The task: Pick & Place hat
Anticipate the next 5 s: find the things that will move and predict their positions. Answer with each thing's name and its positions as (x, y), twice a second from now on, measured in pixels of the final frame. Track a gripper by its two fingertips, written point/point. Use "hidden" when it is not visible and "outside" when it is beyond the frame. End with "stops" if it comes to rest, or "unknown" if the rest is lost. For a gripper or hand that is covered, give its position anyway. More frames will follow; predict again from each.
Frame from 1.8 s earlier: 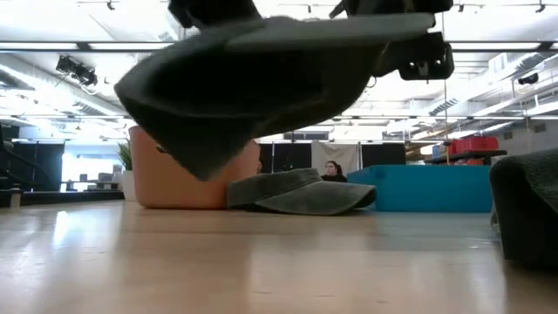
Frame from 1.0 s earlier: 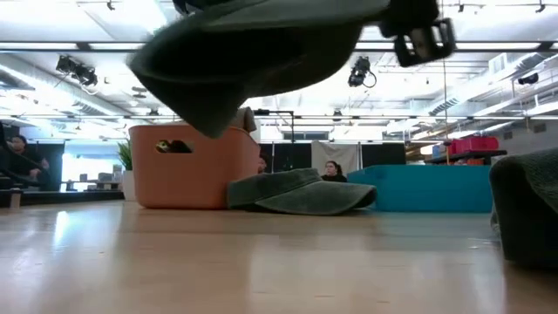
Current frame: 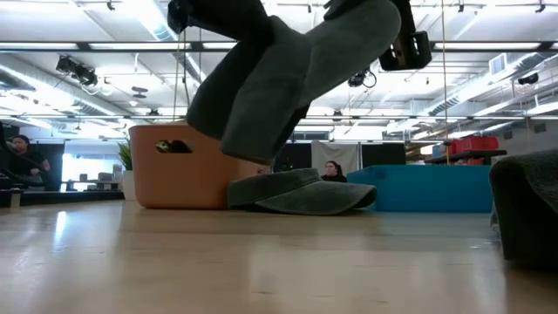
dark grey visor hat: (283, 80) (307, 70) (375, 69) (413, 110) (421, 150) (423, 157) (413, 156) (417, 166) (427, 181) stops
robot's left gripper: (268, 42)/(275, 36) outside outside (253, 7)/outside (255, 13)/outside (255, 13)/outside (255, 13)/outside (256, 11)/outside (257, 9)/outside (258, 9)/outside (259, 15)/outside
robot's right gripper: (330, 24)/(331, 27) (335, 32)/(335, 34) (401, 36)/(402, 37) (420, 93)/(421, 94) (415, 131)/(416, 132) (411, 138)/(419, 146) (379, 118)/(391, 135) (369, 102)/(382, 122) (370, 71)/(377, 89) (441, 129)/(441, 129) (448, 146)/(448, 146)

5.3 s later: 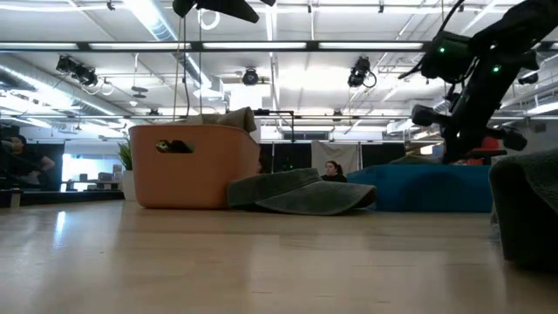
dark grey visor hat: (300, 193) (300, 193) (300, 193) (300, 193) (300, 193) (300, 193) (300, 193) (300, 193) (298, 193) (295, 165) (333, 102)
robot's left gripper: (259, 18)/(274, 2) (259, 18)/(274, 2) (261, 17)/(275, 1) (262, 20)/(276, 1) outside (226, 9)/outside (228, 2)/outside (225, 5)/outside (223, 6)/outside stops
robot's right gripper: (441, 162)/(441, 162) (422, 172)/(422, 172) (400, 149)/(400, 149) (367, 67)/(368, 68) (326, 32)/(335, 51) (279, 74)/(294, 92) (290, 143)/(309, 149) (301, 165)/(317, 168) (302, 178)/(316, 180) (301, 167)/(302, 167) (343, 96)/(343, 96)

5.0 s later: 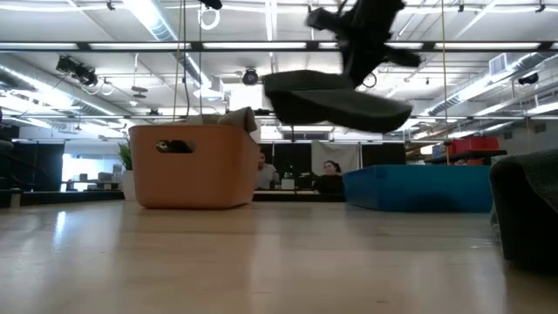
dark grey visor hat: (333, 102) (412, 107) (420, 157) (408, 161) (401, 163) (401, 165) (398, 168) stops
robot's right gripper: (343, 96)/(343, 96) (420, 92)/(421, 91) (429, 154)/(430, 154) (418, 158)/(425, 159) (397, 122)/(410, 126) (385, 128)/(385, 128) (381, 168)/(381, 168) (384, 146)/(384, 146) (414, 45)/(415, 47) outside outside

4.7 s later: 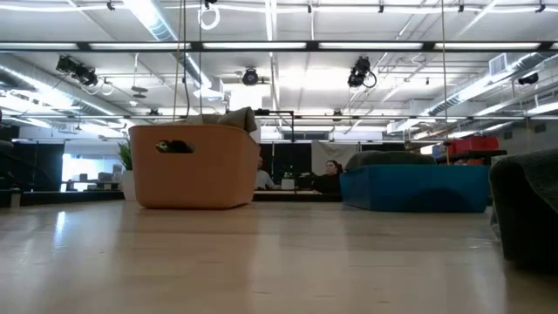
dark grey visor hat: (537, 208) (537, 208) (534, 210) (541, 145) (478, 61) (427, 91) (404, 142) (394, 154) stops
robot's right gripper: outside outside outside outside (531, 39)/(530, 39) (402, 71)/(402, 71) (392, 134)/(392, 134) (391, 165)/(391, 165) (395, 160)/(398, 157) (352, 102)/(355, 102) (329, 125)/(329, 125)

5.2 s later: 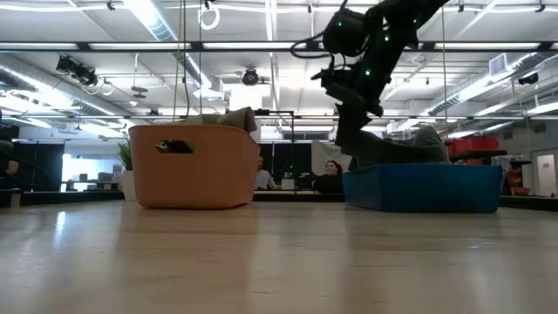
robot's left gripper: outside outside outside outside outside outside (217, 0)/outside outside outside (136, 15)/outside (131, 25)/(128, 10)
robot's right gripper: (337, 142)/(337, 142) (364, 148)/(364, 148) (351, 171)/(351, 171) (379, 122)/(379, 122) (432, 155)/(432, 155) (414, 175)/(414, 175) (394, 129)/(394, 129) outside outside outside outside

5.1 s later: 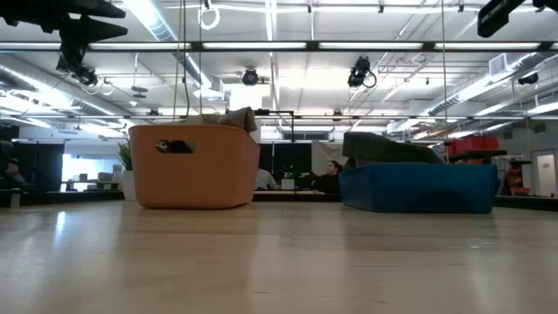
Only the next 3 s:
robot's left gripper: (129, 27)/(127, 12) (135, 59)/(134, 46) (142, 77)/(141, 67) (143, 86)/(142, 78) stops
robot's right gripper: outside outside (474, 3)/(474, 3) (460, 16)/(460, 16) (449, 40)/(448, 42) (448, 66)/(447, 67) (448, 66)/(447, 67)

